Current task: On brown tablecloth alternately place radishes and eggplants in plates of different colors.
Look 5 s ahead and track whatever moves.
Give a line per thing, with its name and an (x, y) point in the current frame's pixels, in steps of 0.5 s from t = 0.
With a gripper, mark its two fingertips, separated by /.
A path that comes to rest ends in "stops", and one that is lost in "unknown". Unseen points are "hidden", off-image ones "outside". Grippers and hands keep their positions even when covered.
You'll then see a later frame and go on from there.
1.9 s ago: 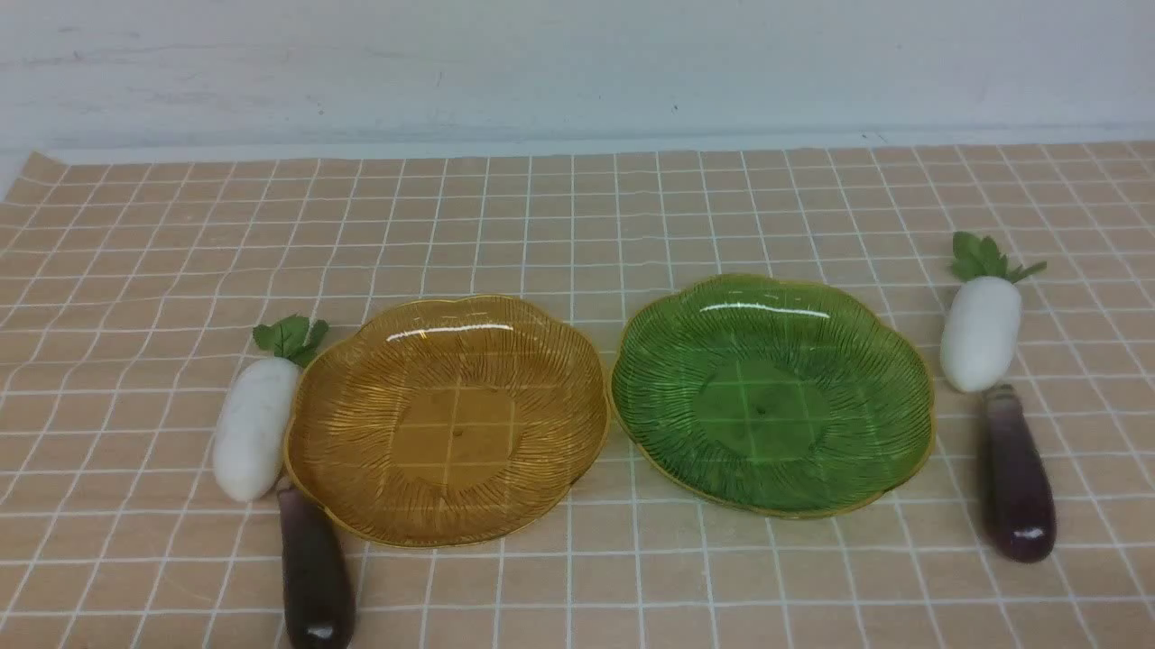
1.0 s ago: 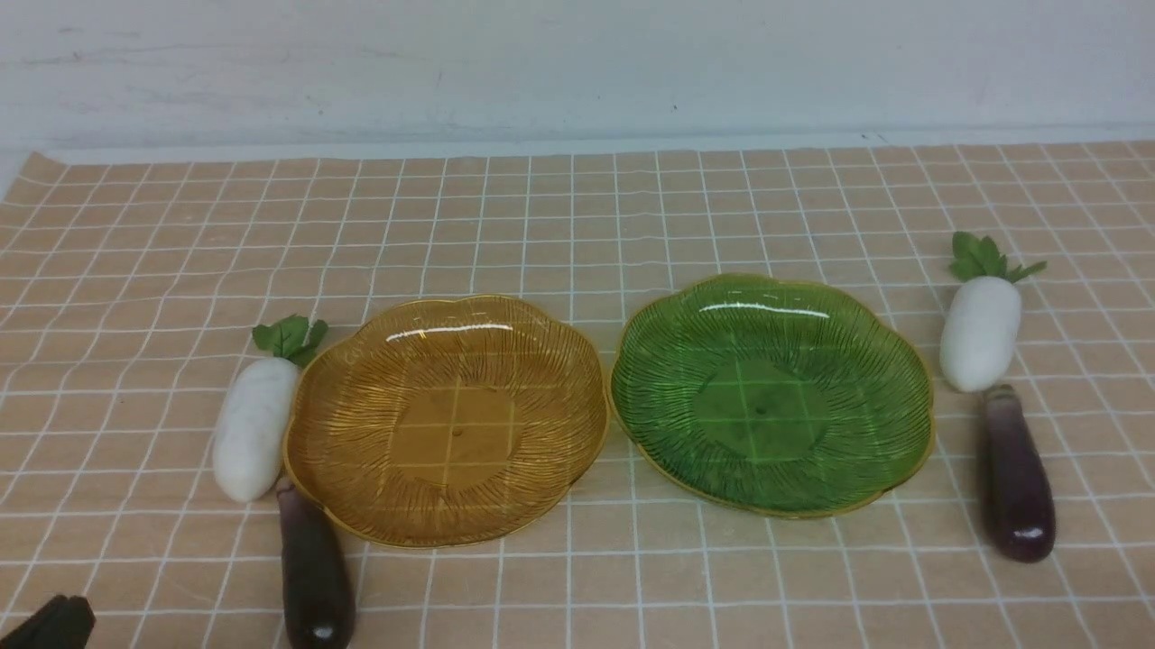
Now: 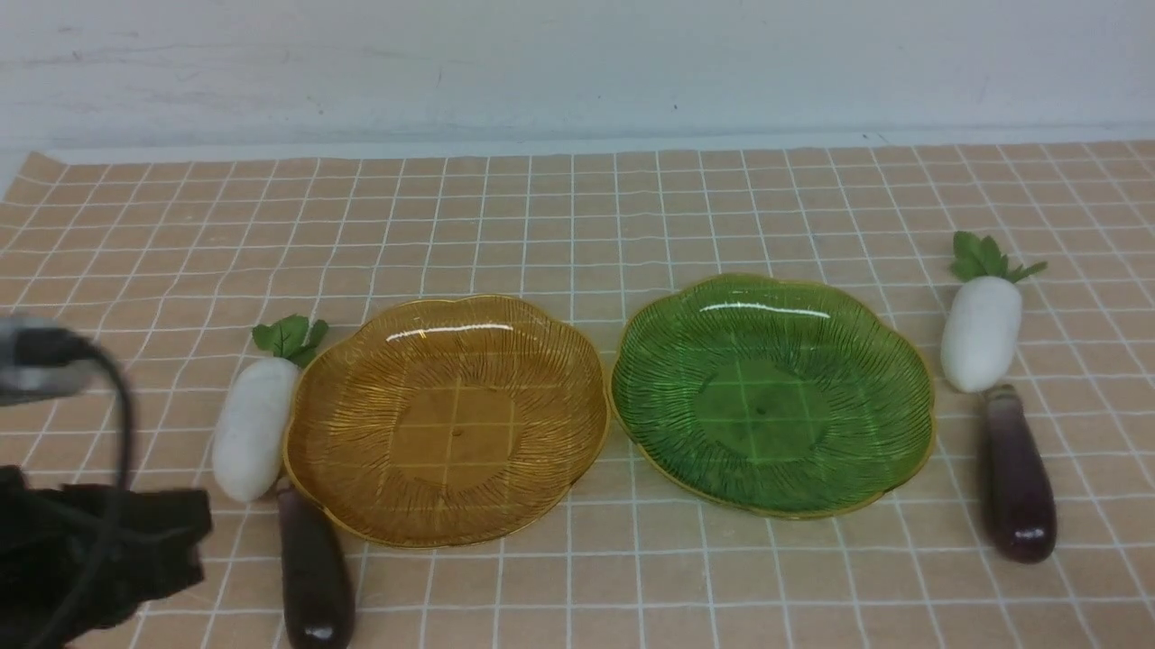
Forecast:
dark purple eggplant: (314, 570) (314, 570) (314, 570) (314, 570) (314, 570) (314, 570) (309, 487) (322, 402) (413, 393) (421, 433) (421, 433)
robot's left gripper: (177, 474)/(177, 474) (265, 589)/(265, 589) (274, 568)/(280, 567) (275, 585)/(362, 572) (289, 610)/(374, 600) (299, 635)/(349, 630) outside (327, 435)/(376, 434) (410, 428)/(454, 434) (402, 436)/(464, 441) (351, 336)/(351, 336)
robot's right gripper: outside outside (1099, 525)/(1099, 525) (1102, 510)/(1102, 510) (1102, 501)/(1102, 501) (1104, 493)/(1104, 493) (1099, 516)/(1099, 516) (1141, 387)/(1141, 387) (1151, 395)/outside (995, 473)/(1091, 492) (999, 495)/(1059, 502)

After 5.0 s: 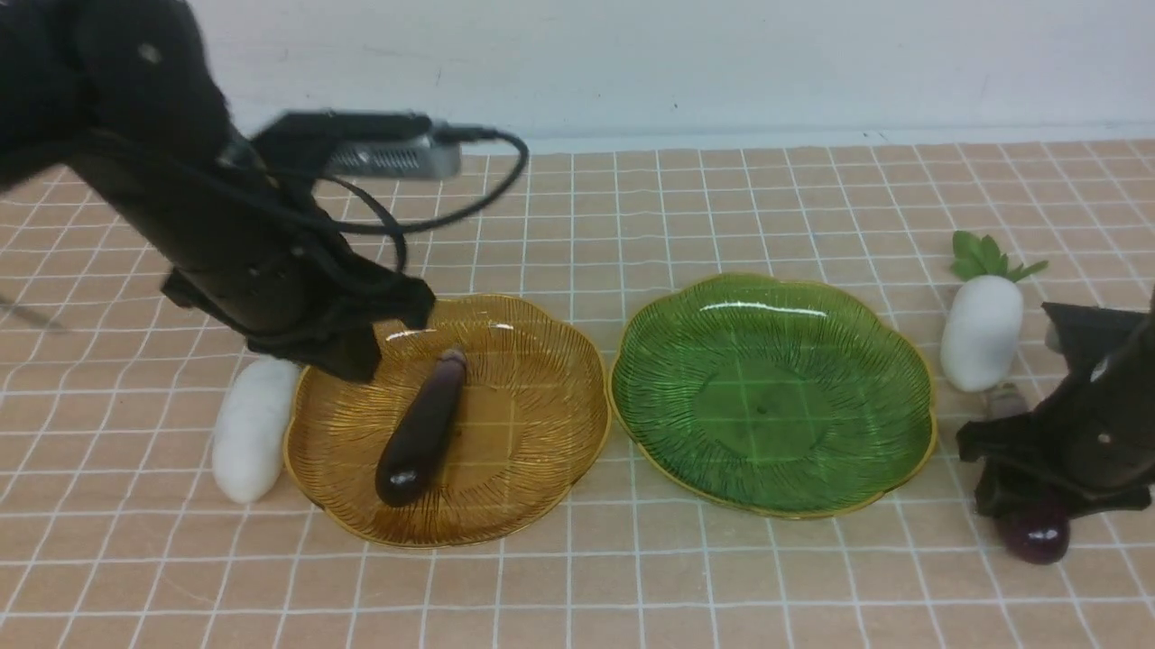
purple eggplant: (1021, 480) (1025, 287) (735, 310) (552, 337) (521, 373) (503, 396) (516, 395) (529, 394) stops
white radish with green leaves: (260, 415) (260, 415) (260, 415) (260, 415) (260, 415) (260, 415) (260, 415) (260, 415) (254, 415) (256, 415) (200, 350)
robot's left gripper: (351, 336)/(351, 336) (86, 447)/(86, 447) (81, 566)/(81, 566) (46, 570)/(46, 570) (107, 414)/(109, 414) (174, 324)/(184, 323) (213, 354)/(286, 338) (241, 389)/(299, 369) (204, 364)/(247, 346) (320, 256)/(361, 238) (732, 295)/(777, 288)
robot's right gripper: (999, 495)/(1059, 502) (767, 313)/(820, 319) (516, 367)/(565, 370) (500, 392)/(567, 401) (750, 272)/(760, 270) outside outside outside outside outside outside

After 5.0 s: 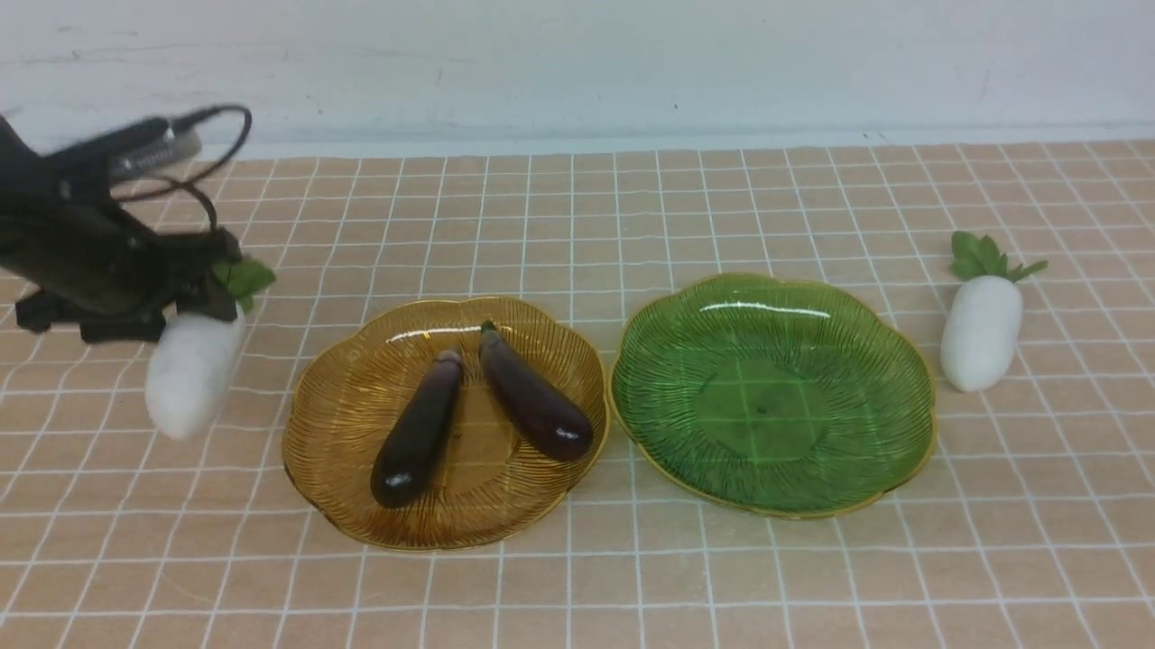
white radish with green leaves: (200, 350) (597, 321) (717, 356) (751, 382) (751, 382) (740, 381) stops
white radish with green leaves: (984, 317) (984, 317) (984, 317) (984, 317) (984, 317) (993, 284) (912, 311) (851, 379) (830, 390) stops
robot's left gripper: (732, 295)/(777, 288) (719, 328)/(775, 320) (643, 309)/(680, 299) (464, 221)/(464, 221) (310, 178)/(310, 178) (155, 415)/(155, 415) outside outside outside outside outside
robot's right gripper: outside outside (1147, 272)/(1151, 273) (997, 272)/(1062, 292) (943, 304)/(1007, 318) (827, 356)/(895, 359) (823, 337)/(910, 344) outside outside outside outside

